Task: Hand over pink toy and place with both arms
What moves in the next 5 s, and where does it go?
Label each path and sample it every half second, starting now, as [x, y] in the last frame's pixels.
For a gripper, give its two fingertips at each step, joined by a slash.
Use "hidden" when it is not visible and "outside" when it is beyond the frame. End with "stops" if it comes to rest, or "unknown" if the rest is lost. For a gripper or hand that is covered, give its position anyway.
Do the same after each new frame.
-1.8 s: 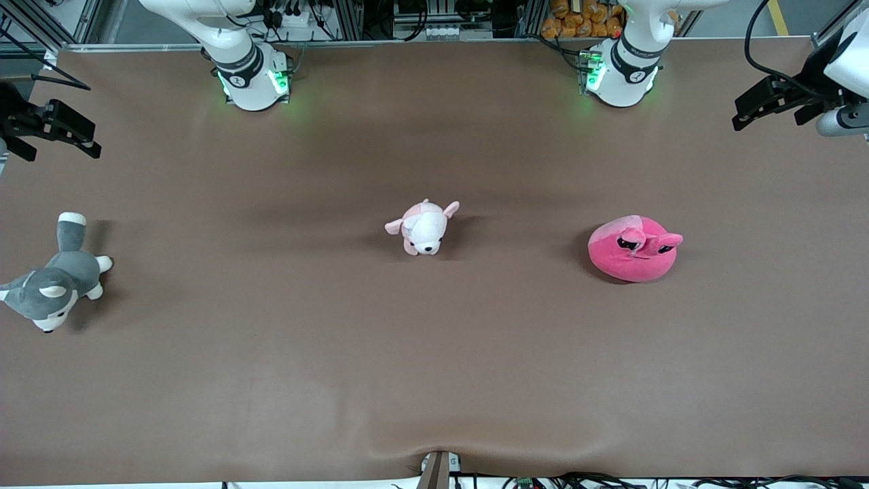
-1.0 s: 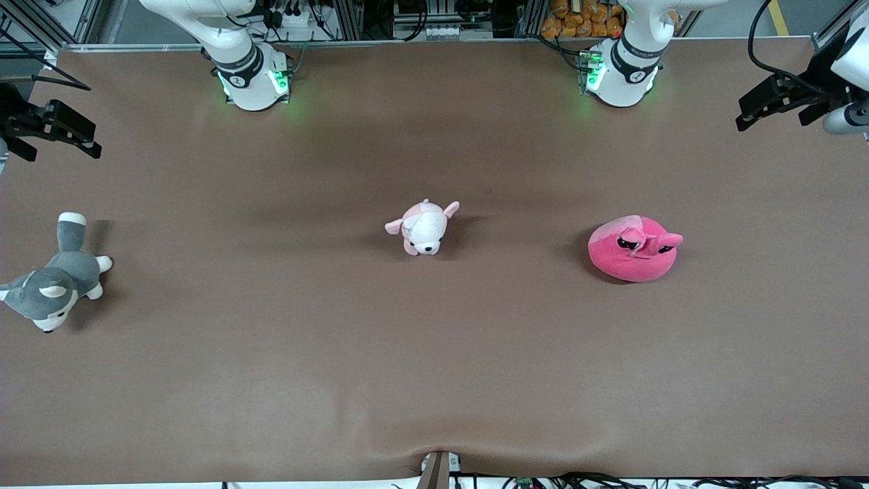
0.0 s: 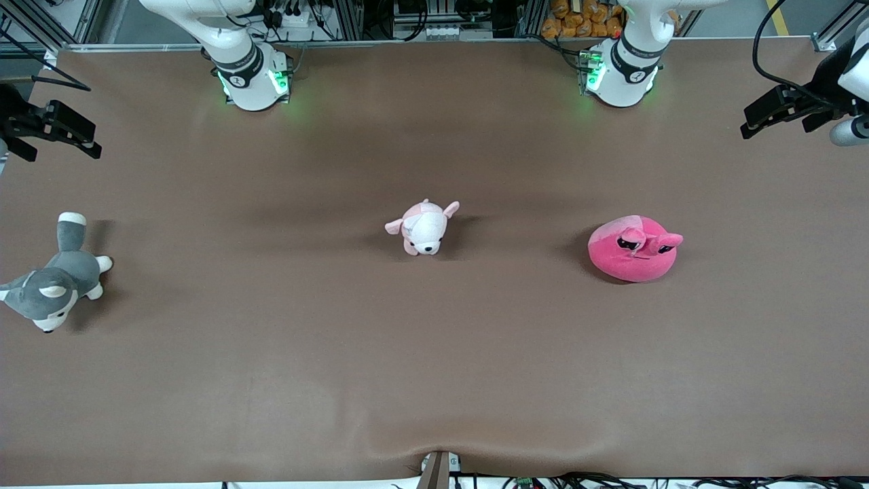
robot's left gripper: [745, 138]/[804, 130] [737, 143]/[794, 136] [730, 149]/[785, 143] [723, 155]/[776, 148] [712, 170]/[760, 158] [704, 188]/[742, 165] [698, 212]/[720, 177] [696, 226]/[704, 184] [696, 241]/[693, 198] [684, 256]/[678, 215] [669, 263]/[661, 223]

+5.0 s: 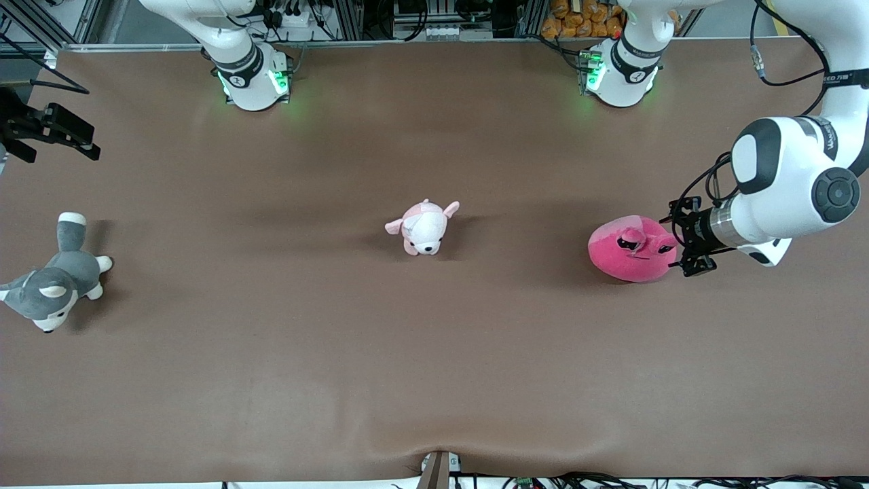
bright pink round plush toy: [634, 249] [634, 249] [633, 250] [633, 251] [634, 253] [635, 251] [609, 229] [512, 203] [441, 197] [418, 196] [415, 200]
robot's left gripper: [670, 263]/[662, 222] [670, 264]/[661, 229] [668, 260]/[661, 234] [664, 253]/[661, 241] [663, 250]/[662, 245] [667, 247]/[667, 242] [640, 214]/[639, 208] [535, 180]/[534, 175] [454, 170]/[452, 165] [424, 169]/[421, 164] [421, 170]/[418, 165]
robot's right gripper: [36, 157]/[95, 155] [36, 157]/[95, 155] [36, 157]/[96, 155] [36, 157]/[96, 155] [41, 161]/[100, 158] [51, 173]/[108, 170] [78, 171]/[133, 174] [213, 161]/[249, 186] [318, 176]/[340, 214] [369, 172]/[384, 213] [392, 193]/[397, 208]

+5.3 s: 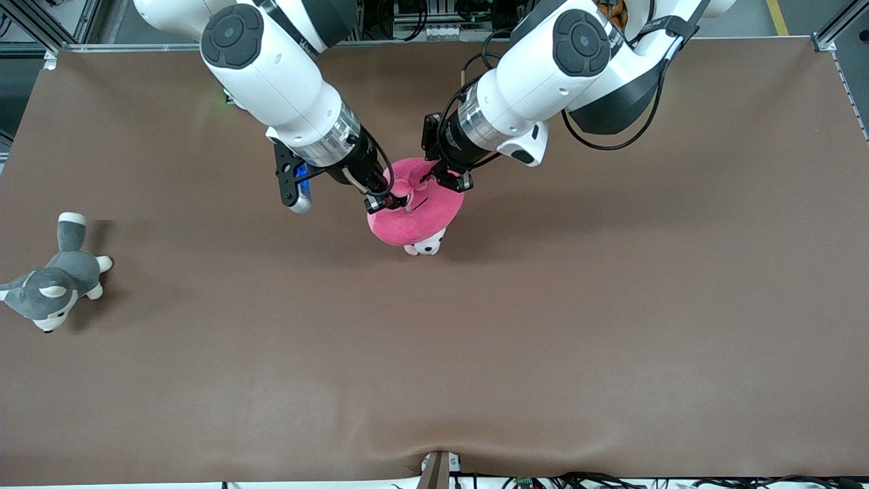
bright pink round plush toy: [414, 202] [364, 242] [256, 234] [230, 237] [228, 241] [227, 244] stops
robot's left gripper: [420, 170]/[418, 165] [438, 192]/[424, 163] [511, 222]/[502, 175] [561, 229]/[584, 188] [639, 214]/[681, 185] [687, 205]/[736, 182] [733, 157]/[788, 143] [716, 123]/[771, 115] [714, 124]/[770, 119] [727, 122]/[783, 117] [732, 127]/[788, 122]
robot's right gripper: [393, 200]/[394, 204] [357, 214]/[358, 217] [231, 228]/[232, 231] [190, 237]/[191, 239] [194, 237]/[195, 242] [137, 217]/[150, 247] [100, 179]/[143, 191] [65, 127]/[124, 121] [49, 128]/[110, 126] [42, 133]/[104, 130] [43, 133]/[104, 130]

